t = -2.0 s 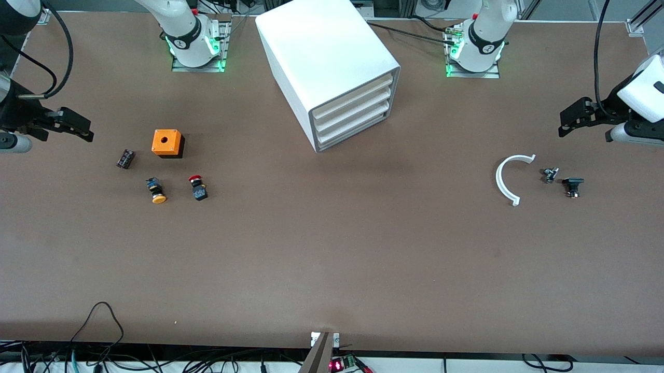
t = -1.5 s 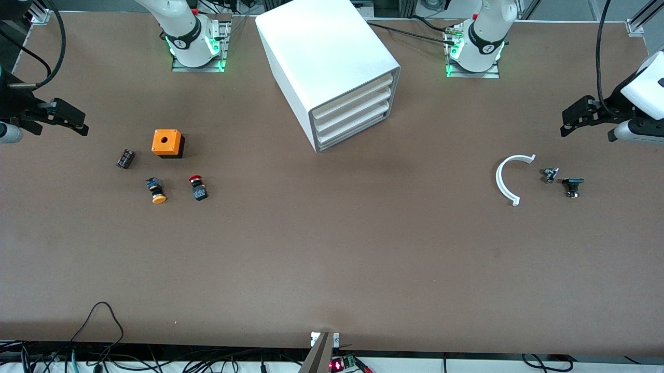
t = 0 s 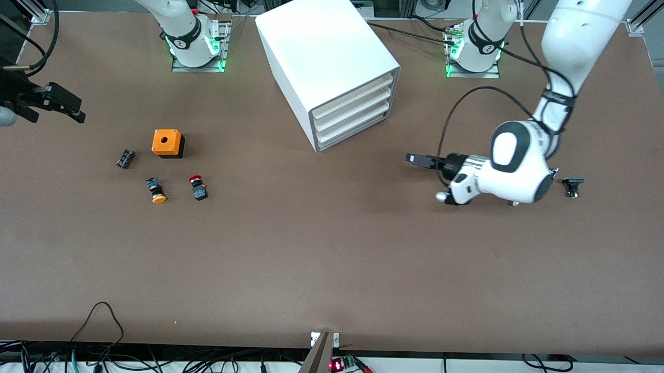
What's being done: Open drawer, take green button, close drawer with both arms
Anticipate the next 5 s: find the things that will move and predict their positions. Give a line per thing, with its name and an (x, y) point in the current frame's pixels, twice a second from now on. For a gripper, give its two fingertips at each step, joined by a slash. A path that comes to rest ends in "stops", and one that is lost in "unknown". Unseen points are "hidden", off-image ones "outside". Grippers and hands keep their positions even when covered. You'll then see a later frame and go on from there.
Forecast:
white bottom drawer: (335, 103) (335, 103) (335, 103) (343, 112) (366, 139) (369, 147) stops
robot's left gripper: (405, 156)/(423, 159) (371, 128)/(385, 133) (360, 112)/(373, 117) (359, 113)/(365, 115) (392, 161)/(395, 162) (408, 180)/(418, 184) (481, 185)/(505, 198) (565, 133)/(607, 143) (579, 128)/(625, 131) stops
robot's right gripper: (38, 119)/(82, 120) (45, 112)/(86, 112) (49, 114)/(90, 114) (58, 118)/(98, 118) (68, 129)/(107, 130) (113, 155)/(150, 151) (177, 167)/(212, 156) (290, 160)/(316, 140) (344, 162)/(361, 136) (372, 152)/(378, 125) (370, 159)/(368, 133)

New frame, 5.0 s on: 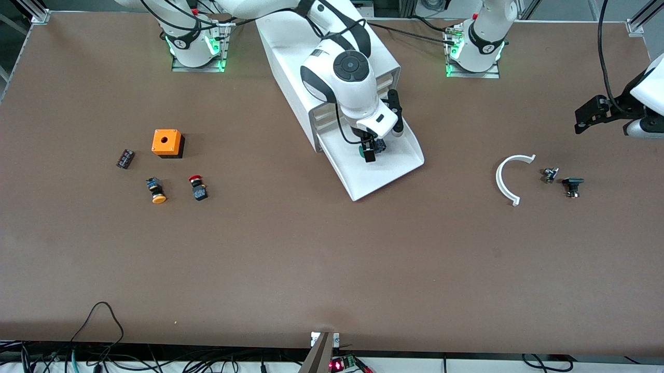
white bottom drawer: (369, 147) (369, 147) (369, 147) (369, 147) (369, 147) (369, 147) (369, 147) (369, 147) (369, 147) (362, 136) (350, 120)
green push button: (372, 147) (372, 147) (372, 147) (372, 147) (372, 147) (374, 148) (374, 147) (348, 161) hidden hidden (245, 183)
robot's left gripper: (578, 130)/(622, 132) (578, 131)/(622, 132) (577, 131)/(621, 132) (576, 131)/(621, 133) (576, 132)/(620, 133) (574, 141)/(619, 143) (537, 181)/(575, 182) (449, 217)/(477, 211) (396, 202)/(421, 194) (381, 186)/(405, 177) (365, 153)/(390, 148)
robot's right gripper: (370, 159)/(367, 133) (371, 159)/(366, 133) (371, 160)/(365, 136) (374, 160)/(369, 138) (373, 158)/(369, 141) (374, 154)/(371, 144) (379, 155)/(377, 144) (355, 168)/(359, 156) (301, 189)/(312, 180) (250, 199)/(263, 194) (233, 186)/(245, 183)

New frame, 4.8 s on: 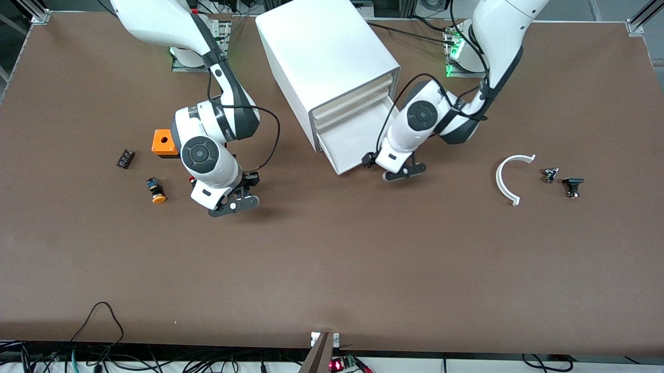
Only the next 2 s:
white bottom drawer: (353, 123) (345, 114) (337, 105) stops
robot's left gripper: (368, 164)/(392, 158) (357, 134)/(383, 131) (364, 144)/(390, 140) (450, 173)/(482, 166) (556, 136)/(600, 134)
robot's right gripper: (233, 191)/(245, 188) (232, 184)/(244, 182) (229, 189)/(241, 188) (220, 186)/(244, 188) (203, 181)/(234, 184)

